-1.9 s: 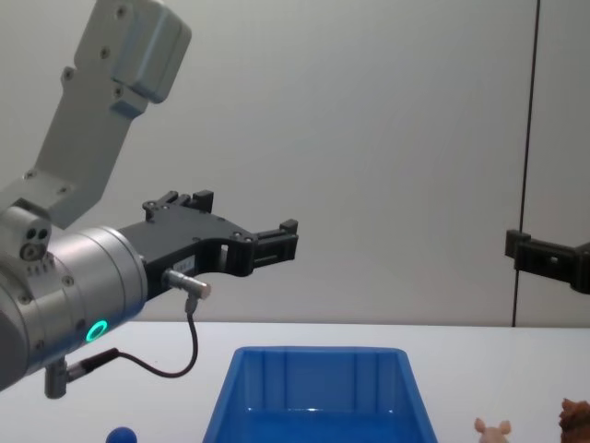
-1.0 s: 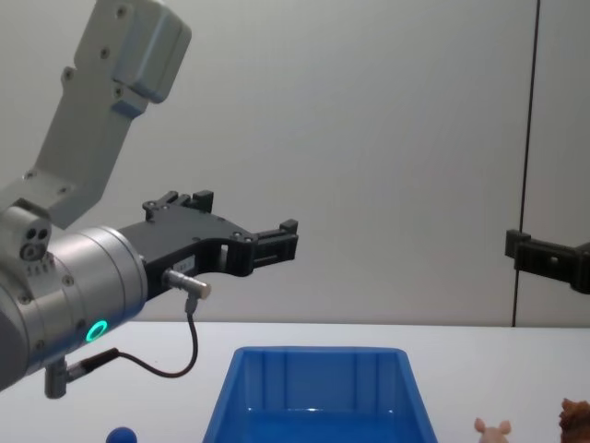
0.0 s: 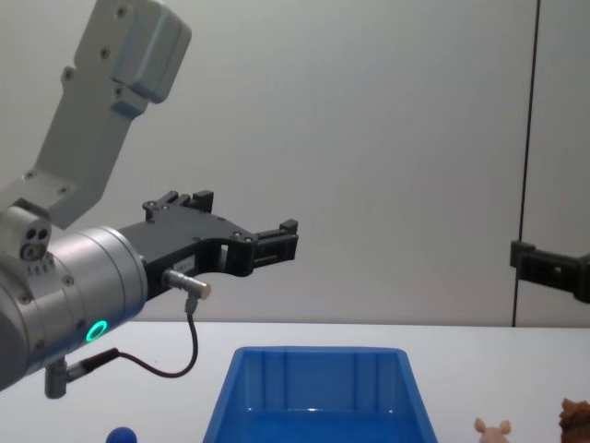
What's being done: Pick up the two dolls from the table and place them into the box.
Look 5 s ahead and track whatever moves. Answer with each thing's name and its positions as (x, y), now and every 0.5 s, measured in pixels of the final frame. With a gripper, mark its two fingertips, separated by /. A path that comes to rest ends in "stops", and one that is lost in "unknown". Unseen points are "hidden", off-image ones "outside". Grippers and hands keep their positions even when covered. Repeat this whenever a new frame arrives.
brown toy lion: (578, 427) (578, 427) (578, 427) (578, 427) (578, 427) (575, 427) (581, 399) (546, 348) (474, 322) (380, 379) (315, 424)
right gripper: (517, 249)/(588, 240) (540, 315)/(588, 306) outside outside outside outside (582, 423)/(588, 415) (539, 370)/(566, 360) (465, 331)/(502, 317) (366, 337)/(409, 322) (314, 356)/(378, 330)

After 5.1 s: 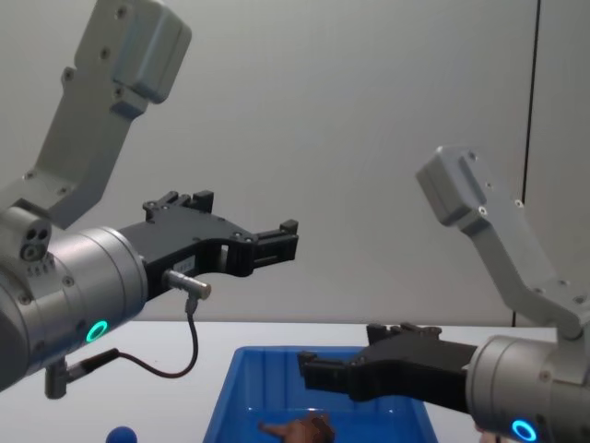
pink toy pig: (493, 436) (493, 436) (493, 436) (493, 436) (493, 436) (493, 436) (482, 435) (480, 384) (415, 393) (335, 417) (255, 441)
right gripper: (306, 360)/(375, 332) (343, 354)/(422, 328) (384, 381)/(467, 358) (424, 409)/(511, 388) (465, 436)/(556, 418) (476, 441)/(542, 441) (478, 441)/(516, 441) (465, 402)/(507, 391) (422, 387)/(476, 372) (370, 378)/(439, 361) (319, 369)/(403, 351)

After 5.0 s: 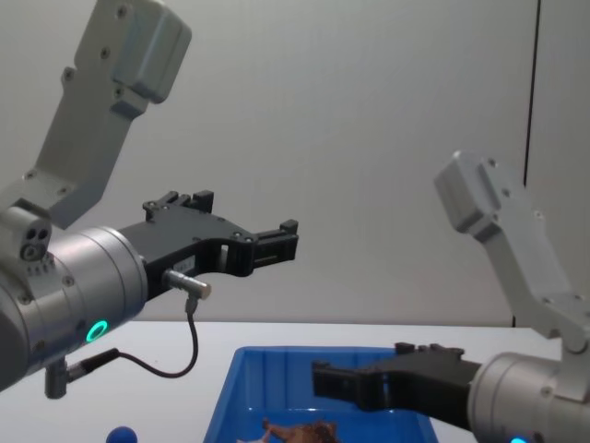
blue rounded toy: (122, 437) (122, 437) (122, 437) (122, 437) (122, 437) (122, 437) (122, 437) (122, 437) (122, 437) (116, 441) (131, 414)
left gripper: (206, 198)/(290, 228) (206, 198)/(290, 228) (206, 198)/(290, 228) (169, 241)/(255, 266) (133, 284)/(220, 303) (97, 336)/(184, 351) (91, 371)/(175, 383) (85, 406)/(166, 415) (99, 432)/(158, 437) (102, 441)/(137, 441) (115, 399)/(148, 401)
right gripper: (319, 369)/(403, 351) (396, 352)/(485, 335) (474, 335)/(568, 319) (487, 334)/(576, 321) (499, 334)/(585, 322) (507, 333)/(588, 323) stops

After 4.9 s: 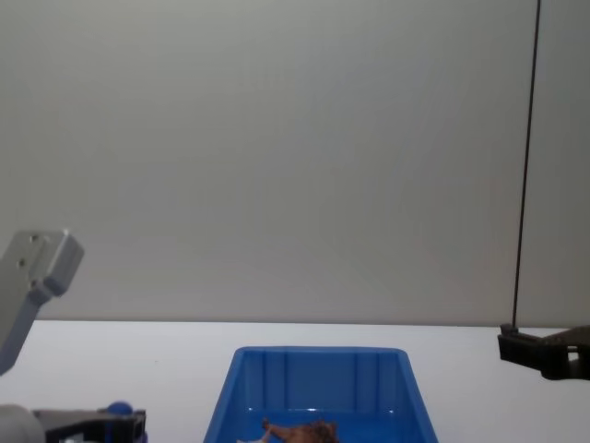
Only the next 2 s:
blue rounded toy: (123, 431) (167, 348) (232, 301) hidden hidden
left gripper: (106, 416)/(140, 418) (150, 331)/(182, 333) (216, 283)/(247, 285) (277, 256)/(324, 264) (300, 247)/(365, 258)

